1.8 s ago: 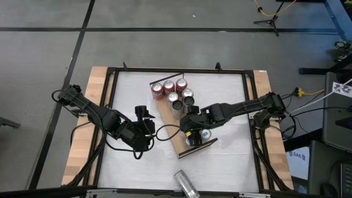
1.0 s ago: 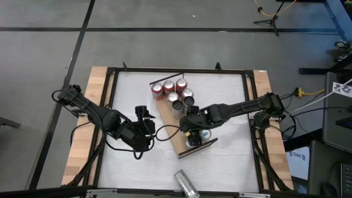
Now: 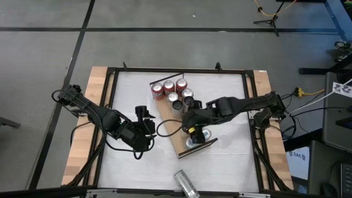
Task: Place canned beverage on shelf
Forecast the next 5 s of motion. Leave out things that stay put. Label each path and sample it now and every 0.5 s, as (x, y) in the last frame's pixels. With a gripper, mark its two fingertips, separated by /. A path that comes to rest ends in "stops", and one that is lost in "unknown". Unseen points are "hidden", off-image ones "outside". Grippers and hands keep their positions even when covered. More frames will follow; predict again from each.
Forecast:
robot's left gripper: (156, 118)/(157, 134) (155, 122)/(155, 138) (156, 127)/(156, 144) stops
robot's right gripper: (187, 133)/(186, 117) (186, 145)/(186, 130) (192, 170)/(193, 153) (193, 182)/(197, 165) (185, 185)/(192, 170) (184, 186)/(192, 173) (181, 186)/(190, 173) (180, 185)/(189, 173) (179, 184)/(188, 172) (179, 185)/(188, 174) (181, 184)/(187, 176)

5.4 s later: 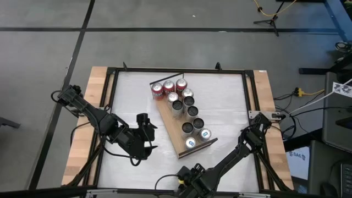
tall silver can: hidden hidden (184, 184) (183, 183) (182, 182) (181, 181) (179, 181) (176, 179) (171, 178) (167, 177) (167, 177)
robot's left gripper: (157, 129)/(158, 145) (156, 129)/(156, 146) (146, 126)/(144, 144) (143, 127)/(140, 145) (144, 134)/(141, 153) (145, 134)/(141, 153) (144, 134)/(141, 153) (141, 132)/(138, 150) (125, 126)/(123, 143) (130, 148)/(126, 164) (142, 157)/(137, 172)
robot's right gripper: (180, 184)/(187, 176) (179, 185)/(185, 177) (177, 184)/(183, 175) (176, 182)/(182, 174) (176, 183)/(182, 174) (176, 183)/(183, 174) (176, 183)/(182, 175) (171, 179)/(176, 171) (165, 176)/(170, 168) (160, 175)/(165, 166) (159, 175)/(165, 166)

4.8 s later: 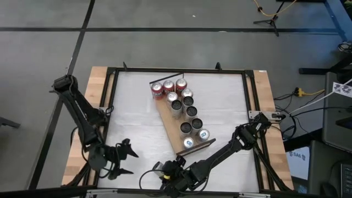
robot's left gripper: (138, 158)/(133, 173) (146, 155)/(141, 170) (149, 156)/(144, 171) (156, 161)/(151, 175) (159, 163)/(154, 176) (160, 162)/(155, 176) (161, 161)/(155, 175) (164, 169)/(158, 182) (164, 169)/(158, 183) (164, 170)/(158, 182) (163, 171)/(159, 180)

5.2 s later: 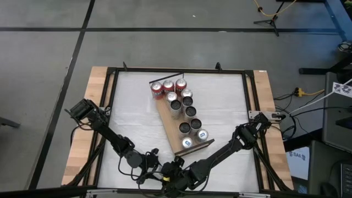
tall silver can: (165, 178) (164, 178) (164, 178) (164, 178) (164, 179) (163, 181) (157, 173) (146, 148) (137, 128) hidden hidden
robot's left gripper: (163, 171)/(159, 180) (163, 171)/(159, 180) (163, 171)/(159, 180) (163, 171)/(159, 180) (163, 171)/(159, 180) (162, 175)/(157, 184) (155, 171)/(150, 180) (139, 142)/(139, 150) (127, 124)/(130, 132) (128, 130)/(132, 138) (132, 135)/(136, 143)
robot's right gripper: (160, 178)/(164, 169) (160, 180)/(165, 171) (161, 181)/(165, 172) (160, 183)/(165, 171) (161, 187)/(167, 173) (165, 195)/(170, 179) outside/(178, 186) (184, 190)/(187, 172) (184, 185)/(185, 167) stops

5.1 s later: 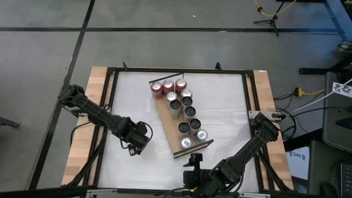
robot's left gripper: (133, 135)/(136, 143) (132, 134)/(136, 145) (131, 135)/(135, 146) (138, 134)/(140, 146) (139, 134)/(140, 147) (141, 130)/(142, 143) (143, 130)/(141, 143) (142, 130)/(141, 143) (140, 131)/(140, 142) (140, 133)/(143, 142) (139, 135)/(147, 140)
robot's right gripper: (184, 184)/(184, 166) (184, 185)/(184, 167) (184, 185)/(184, 167) (184, 185)/(184, 167) (184, 185)/(184, 167) (184, 185)/(184, 167) (184, 185)/(184, 167) (185, 186)/(184, 167) (197, 177)/(194, 159) (209, 158)/(206, 140) (220, 145)/(218, 127)

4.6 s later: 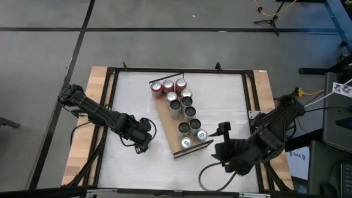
robot's left gripper: (140, 133)/(143, 142) (140, 136)/(147, 140) (137, 139)/(146, 140) (137, 138)/(146, 138) (137, 138)/(146, 138) (137, 138)/(148, 139) (137, 138)/(148, 139) (140, 132)/(151, 133) (144, 132)/(155, 133) (139, 135)/(150, 134) (140, 140)/(151, 137)
robot's right gripper: (210, 155)/(208, 137) (222, 143)/(219, 126) (229, 144)/(223, 128) (233, 136)/(229, 120) (224, 130)/(221, 115) stops

